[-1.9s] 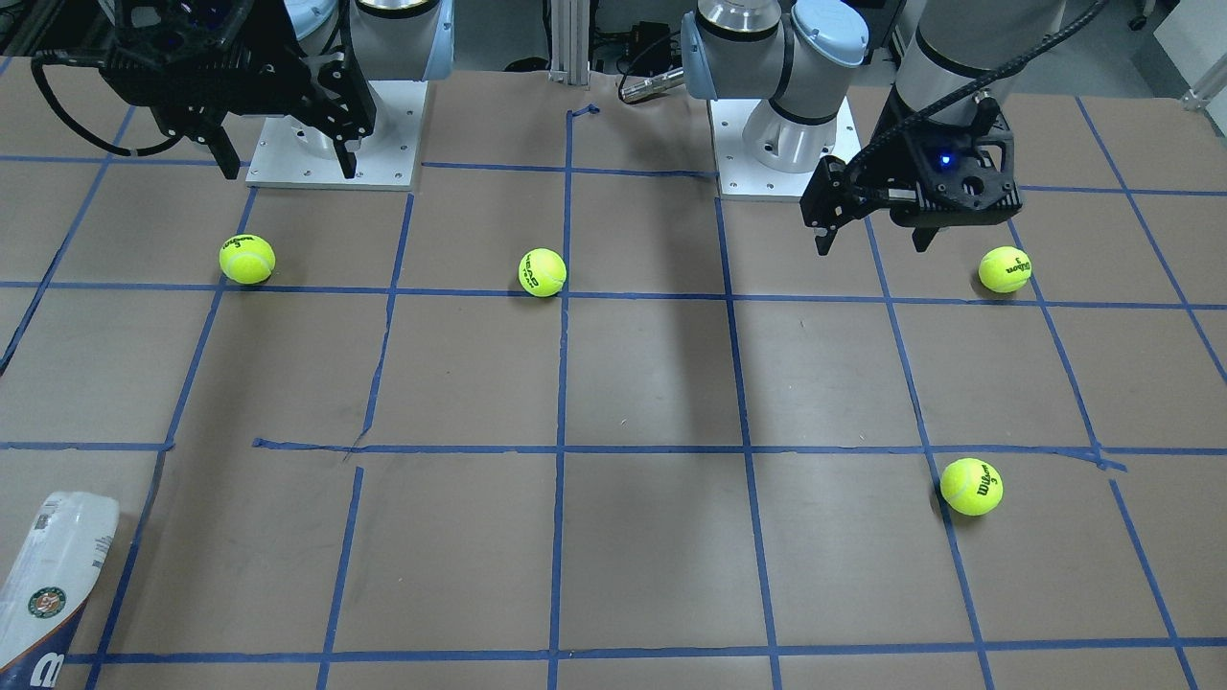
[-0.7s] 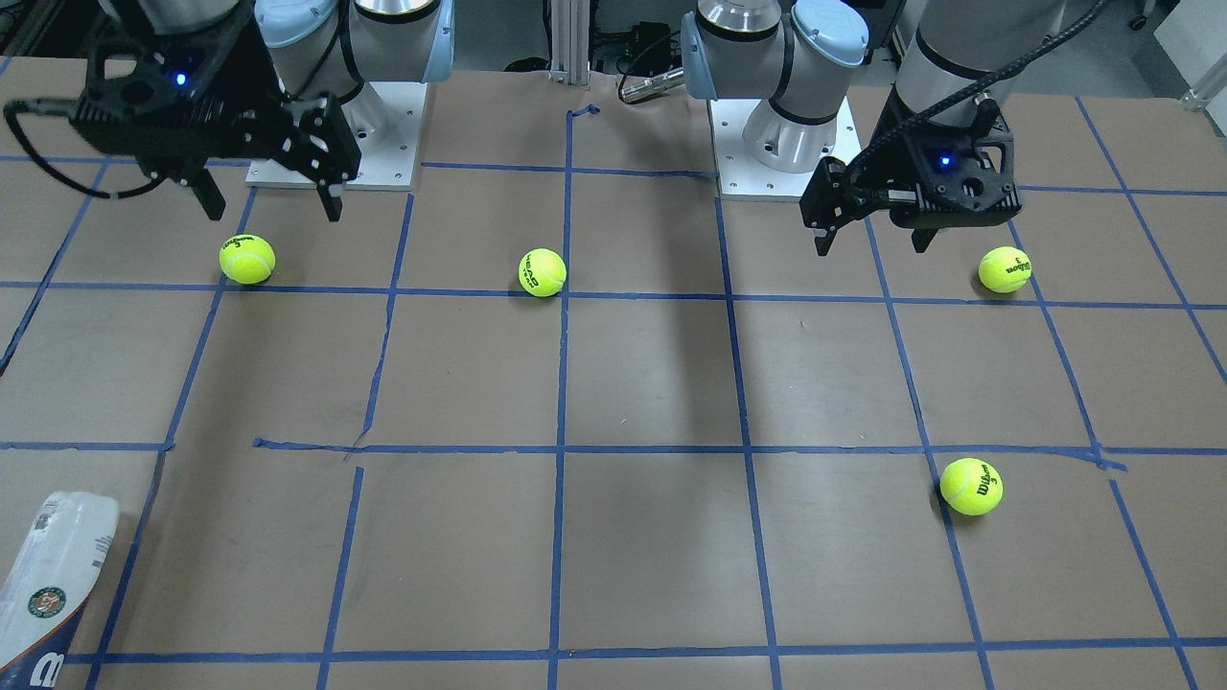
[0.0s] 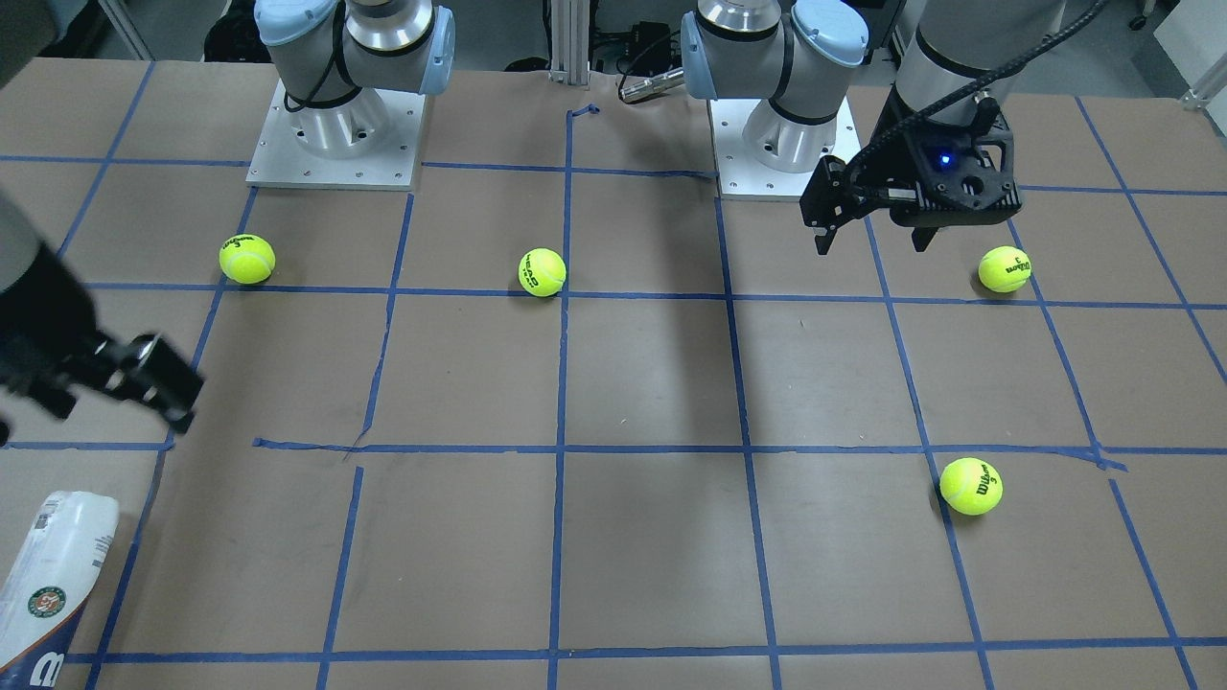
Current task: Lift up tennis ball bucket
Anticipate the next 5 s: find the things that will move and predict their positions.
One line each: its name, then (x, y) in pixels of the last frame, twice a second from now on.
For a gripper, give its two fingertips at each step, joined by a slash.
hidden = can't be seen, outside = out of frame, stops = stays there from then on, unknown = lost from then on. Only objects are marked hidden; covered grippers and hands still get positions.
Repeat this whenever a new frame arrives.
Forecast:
clear tennis ball can with white label: (46, 594) (46, 594) (46, 594) (46, 594) (46, 594) (46, 594) (46, 594) (45, 592) (48, 584) (94, 559) (289, 519)
robot's left gripper: (912, 246)/(824, 250) (912, 246)/(824, 250) (912, 246)/(824, 250) (911, 247)/(824, 250) (911, 247)/(824, 250) (912, 247)/(824, 251) (912, 247)/(824, 251) (914, 247)/(826, 251) (915, 246)/(827, 250) (916, 247)/(828, 252) (949, 246)/(860, 253)
robot's right gripper: (187, 420)/(78, 409) (42, 603)/outside (16, 665)/outside (50, 676)/outside (63, 685)/outside (68, 687)/outside outside outside outside (109, 660)/(25, 675) (359, 583)/(287, 624)

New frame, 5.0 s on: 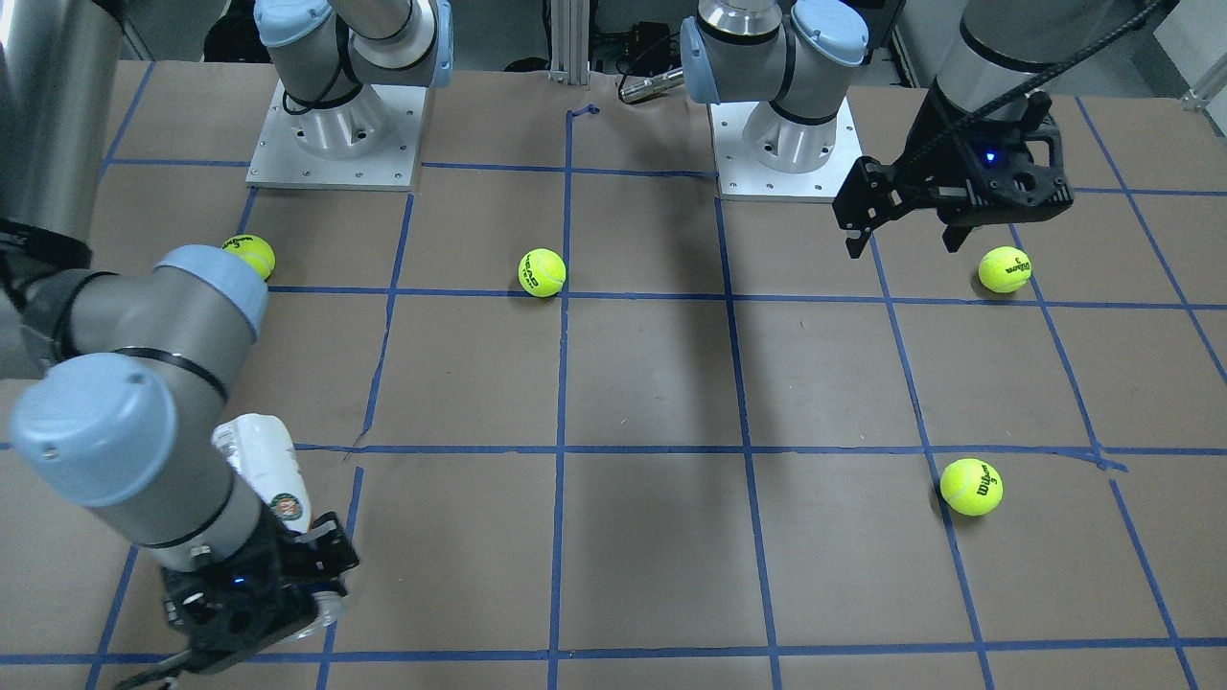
clear tennis ball can with white label: (280, 521) (409, 492) (538, 463) (607, 453) (621, 462) stops
robot's left gripper: (944, 246)/(855, 252) (1021, 240)/(936, 256) (1050, 236)/(966, 256) (1053, 236)/(970, 256) (1050, 236)/(967, 256) (1048, 236)/(965, 255) (1046, 236)/(964, 256) (1042, 237)/(960, 256) (1037, 243)/(955, 261) (1002, 265)/(924, 278) (906, 351)/(844, 350)
robot's right gripper: (341, 589)/(268, 627) (530, 509)/(487, 566) (652, 438)/(646, 495) (702, 419)/(717, 470) (715, 422)/(734, 471) (700, 428)/(719, 476) (690, 423)/(708, 471) (684, 421)/(703, 483) (631, 406)/(628, 480) (497, 351)/(453, 431) (357, 282)/(270, 350)

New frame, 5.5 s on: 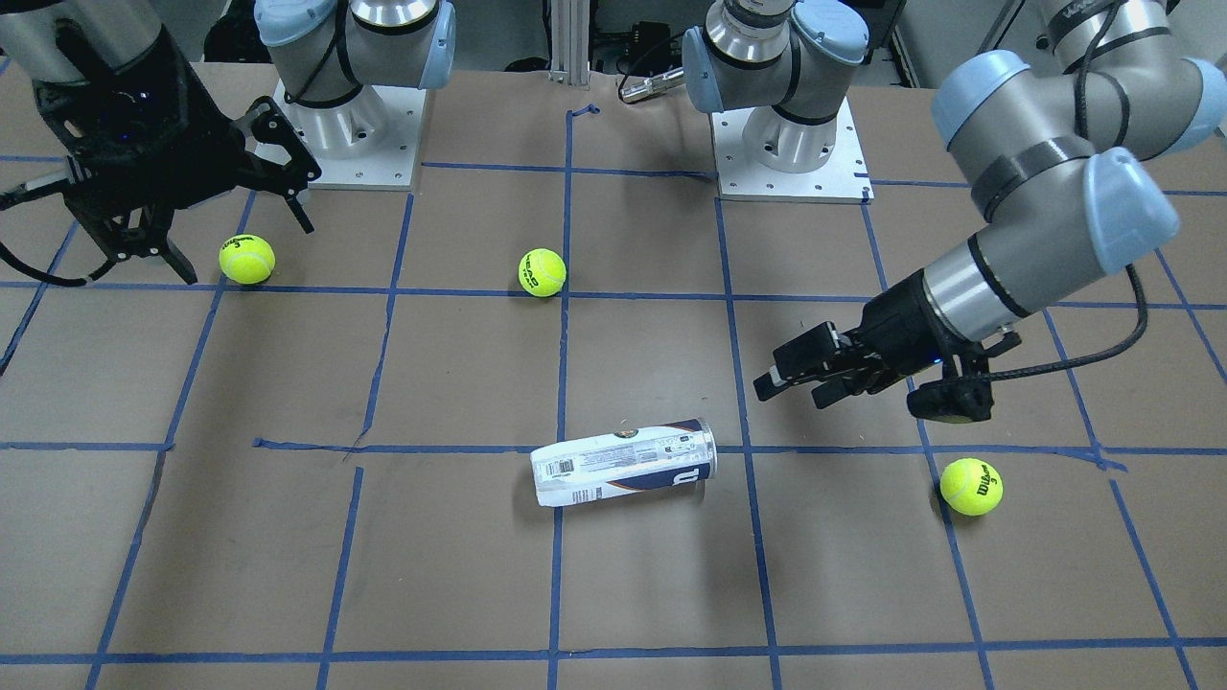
clear tennis ball can with white label: (623, 464) (623, 464) (622, 464) (612, 465) (609, 469) (647, 490) (671, 505) (691, 519) (711, 533) (700, 529) (690, 525)
robot's left gripper: (792, 407)/(740, 400) (752, 434)/(702, 431) (725, 449)/(675, 446) (687, 447)/(639, 441) (671, 449)/(636, 447) (676, 485)/(668, 486) (698, 499)/(695, 499) (699, 513)/(696, 513) (693, 521)/(689, 521) (681, 523)/(678, 523) (694, 513)/(635, 509)
robot's right gripper: (300, 221)/(191, 260) (307, 218)/(192, 238) (284, 226)/(167, 230) (307, 234)/(197, 240) (316, 230)/(208, 233) stops

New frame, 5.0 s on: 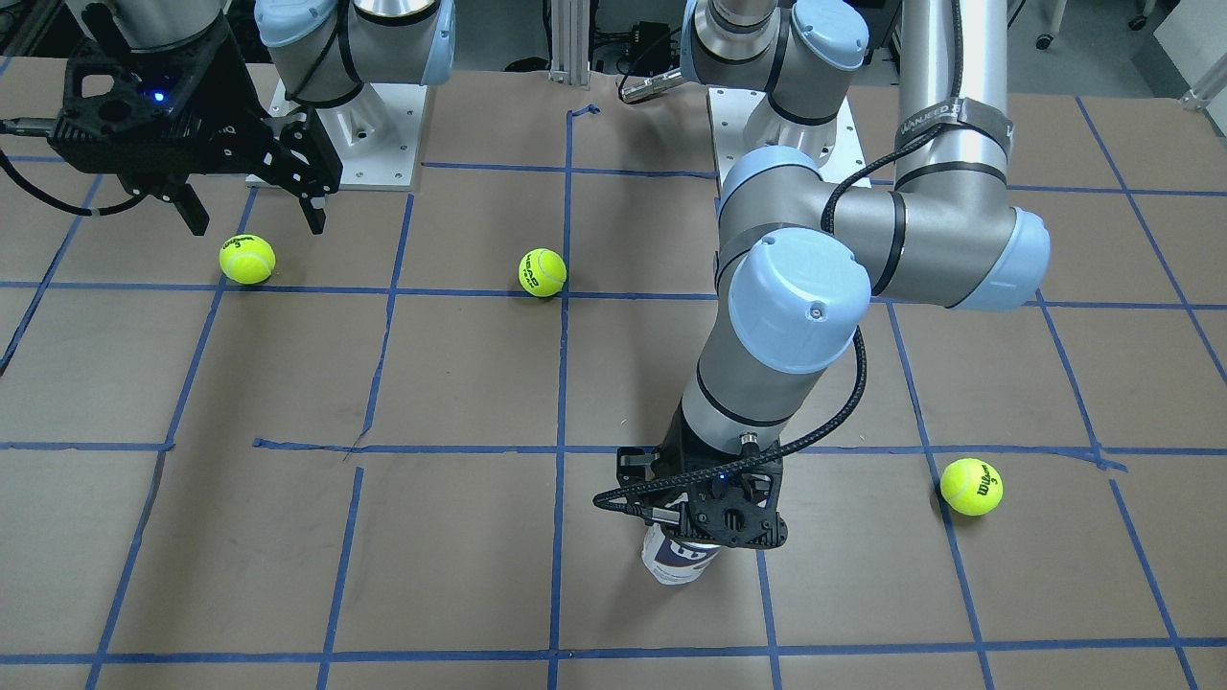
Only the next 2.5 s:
robot's left gripper: (692, 514)/(638, 511) (742, 456)/(645, 452) (853, 416)/(753, 414) (887, 386)/(792, 382) (885, 334)/(793, 329) (889, 318)/(797, 315)

